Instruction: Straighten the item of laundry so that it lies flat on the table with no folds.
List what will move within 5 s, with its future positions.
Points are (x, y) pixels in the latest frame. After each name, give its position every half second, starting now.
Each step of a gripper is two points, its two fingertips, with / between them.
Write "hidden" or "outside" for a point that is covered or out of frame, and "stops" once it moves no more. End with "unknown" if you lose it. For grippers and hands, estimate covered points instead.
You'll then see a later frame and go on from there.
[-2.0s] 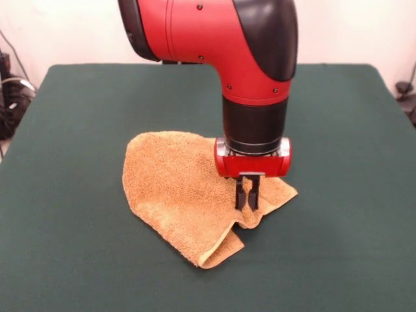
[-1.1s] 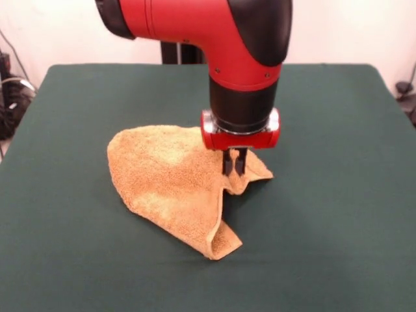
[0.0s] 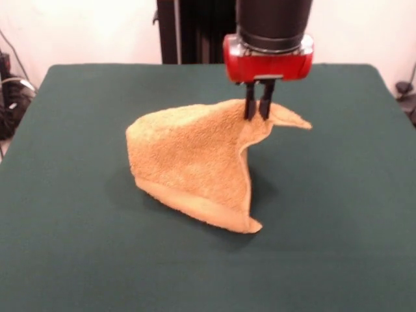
orange towel: (202, 161) (242, 144) (297, 130) (312, 126) (315, 121) (308, 128) (293, 138) (277, 142) (274, 143) (272, 143) (261, 144)
gripper: (250, 125)/(250, 125) (291, 105)/(291, 105) (334, 76)/(334, 76) (372, 57)/(372, 57) (352, 63)/(352, 63) (353, 60)/(353, 60) (300, 109)/(300, 109) (237, 142)/(237, 142) (230, 148)/(230, 148) (229, 149)/(229, 149) (219, 151)/(219, 151)

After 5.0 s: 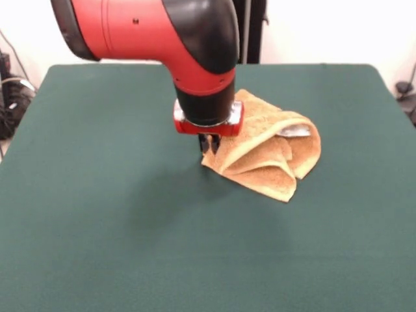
orange towel: (261, 144) (258, 143) (246, 141) (226, 141) (217, 149) (211, 157) (196, 151) (212, 122) (247, 89) (274, 112) (278, 148)
gripper: (214, 151)/(214, 151) (214, 122)/(214, 122) (203, 105)/(203, 105) (172, 106)/(172, 106) (161, 124)/(161, 124) (154, 137)/(154, 137) (160, 97)/(160, 97) (202, 11)/(202, 11) outside outside (268, 21)/(268, 21)

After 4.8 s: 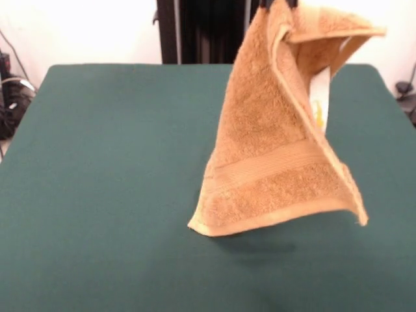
orange towel: (278, 131) (279, 172) (277, 223) (274, 260) stops
gripper: (277, 16)/(277, 16) (262, 21)/(258, 21) (276, 19)/(234, 18) (271, 44)/(230, 43) (261, 112)/(224, 110) (267, 149)/(236, 147) (265, 179)/(237, 178) (275, 186)/(249, 186) (292, 183)/(266, 183) (291, 187)/(264, 187) (290, 199)/(264, 199)

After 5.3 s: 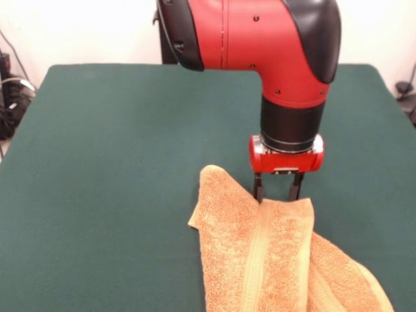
orange towel: (274, 262) (275, 262) (276, 263) (275, 262) (271, 258) (251, 235) (213, 188) (201, 162) (204, 150) (238, 138) (259, 134)
gripper: (291, 200)/(265, 200) (289, 201)/(266, 200) (273, 202)/(273, 202) (273, 202)/(273, 202) (258, 183)/(258, 183) (194, 106)/(194, 106) (176, 38)/(176, 38) (187, 17)/(187, 17) (216, 14)/(216, 14) (296, 19)/(296, 19) (322, 30)/(322, 30)

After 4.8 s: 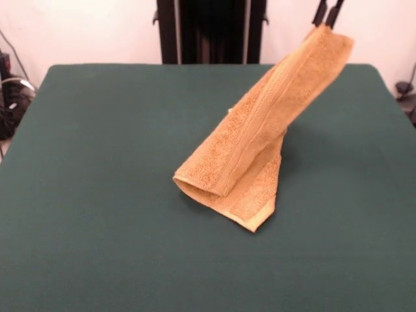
orange towel: (261, 133) (256, 134) (273, 125) (301, 126) (319, 130) (316, 128) (257, 126) (198, 142) (198, 150) (209, 144) (229, 131)
gripper: (323, 27)/(323, 27) (313, 24)/(313, 24) (327, 12)/(327, 12) (380, 27)/(380, 27) outside (389, 19)/(389, 19) (177, 40)/(177, 40) (118, 74)/(118, 74) (153, 88)/(153, 88) (190, 71)/(190, 71) (227, 51)/(227, 51)

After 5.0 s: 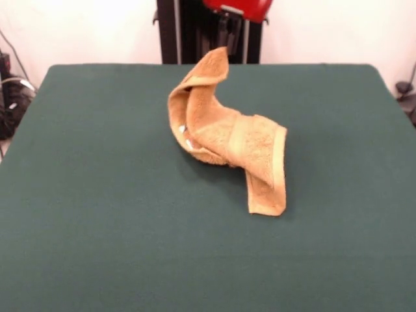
orange towel: (229, 131) (231, 131) (232, 129) (243, 119) (256, 111) (265, 106) stops
gripper: (227, 51)/(227, 51) (216, 52)/(216, 52) (220, 53)/(220, 53) (260, 39)/(260, 39) (299, 37)/(299, 37) (314, 40)/(314, 40) (313, 49)/(313, 49) (319, 57)/(303, 49) (313, 63)/(297, 55) (288, 69)/(271, 60) (278, 80)/(259, 70)

